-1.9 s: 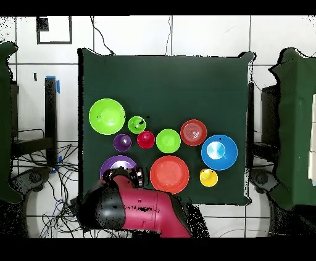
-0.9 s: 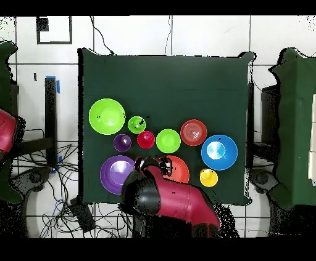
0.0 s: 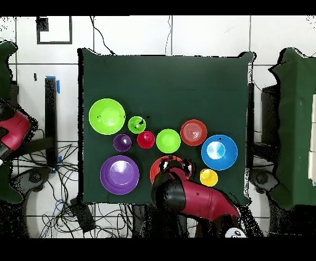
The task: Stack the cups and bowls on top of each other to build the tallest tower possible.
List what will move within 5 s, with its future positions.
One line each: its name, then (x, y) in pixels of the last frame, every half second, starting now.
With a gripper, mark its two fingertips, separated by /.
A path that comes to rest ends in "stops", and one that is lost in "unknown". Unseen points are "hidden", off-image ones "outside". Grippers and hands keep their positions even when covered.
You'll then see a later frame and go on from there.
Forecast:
gripper: (174, 156)/(184, 157) (176, 159)/(185, 162) (185, 161)/(194, 165) (199, 152)/(208, 157) (200, 141)/(209, 145) (193, 133)/(202, 138) (187, 129)/(195, 135) (184, 128)/(191, 134) (180, 127)/(187, 133) (178, 130)/(185, 136) (177, 128)/(183, 135)

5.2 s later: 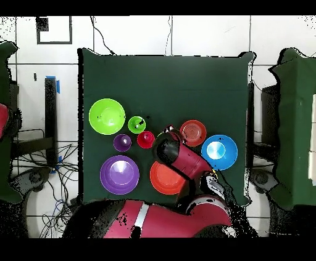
small red bowl: (193, 133) (186, 135) (183, 133) stops
red cup: (146, 139) (142, 141) stops
gripper: (176, 128)/(182, 135) (169, 128)/(176, 134) (165, 127)/(171, 133) (166, 123)/(172, 130) (171, 121)/(178, 128) (175, 124)/(181, 131) (168, 128)/(174, 135) (162, 129)/(168, 137) stops

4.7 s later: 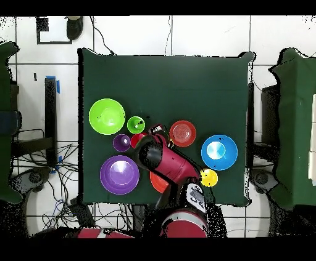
small green bowl: (161, 143) (161, 143) (161, 143) (161, 143) (161, 143) (165, 142) (165, 142) (166, 141) (168, 137) (169, 132) (168, 127)
small red bowl: (183, 133) (183, 133) (183, 133) (183, 133) (183, 133) (187, 130) (187, 130) (189, 129) (191, 127) (193, 125) (193, 125)
gripper: (165, 127)/(170, 135) (164, 130)/(169, 137) (157, 129)/(162, 137) (154, 127)/(159, 134) (155, 127)/(160, 134) (161, 132)/(162, 134) (161, 132)/(162, 134) (162, 132)/(163, 133) (163, 128)/(164, 129) (164, 123)/(164, 123) (163, 119)/(163, 119)

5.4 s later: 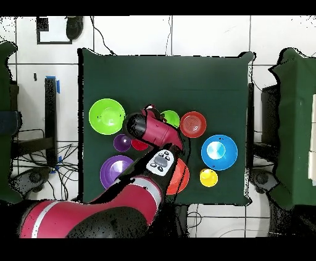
small green bowl: (168, 121) (170, 110) (174, 102) (172, 96) (161, 88) (150, 81) (154, 79) (165, 80) (176, 81) stops
gripper: (163, 113)/(163, 113) (164, 102)/(164, 102) (169, 95)/(169, 95) (164, 88)/(164, 88) (151, 82)/(151, 82) (139, 74)/(139, 74) (144, 73)/(144, 73) (155, 73)/(155, 73) (167, 76)/(167, 76) stops

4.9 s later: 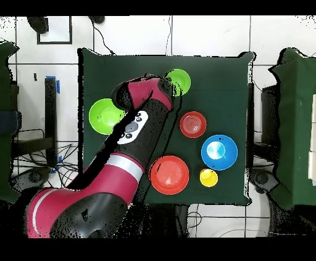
small green bowl: (178, 82) (177, 83) (176, 84) (175, 85) (176, 84) (174, 83) (174, 84) (176, 87) (179, 89) (181, 90) (182, 89)
gripper: (168, 77)/(168, 77) (167, 78)/(167, 78) (166, 80)/(166, 80) (166, 80)/(166, 80) (166, 79)/(166, 79) (164, 79)/(164, 79) (165, 80)/(165, 80) (166, 83)/(166, 83) (169, 85)/(169, 85) (173, 87)/(173, 87) (174, 86)/(174, 86)

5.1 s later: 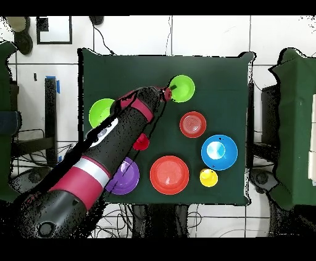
small green bowl: (182, 89) (181, 89) (181, 89) (178, 88) (176, 83) (171, 78) (170, 80) (174, 84) stops
gripper: (173, 86)/(173, 86) (173, 86)/(173, 86) (173, 86)/(173, 86) (170, 85)/(170, 85) (167, 79)/(167, 79) (164, 73)/(166, 73) (162, 71)/(171, 74) (162, 72)/(171, 75) (161, 71)/(170, 73) (159, 70)/(167, 73) (151, 75)/(160, 78)

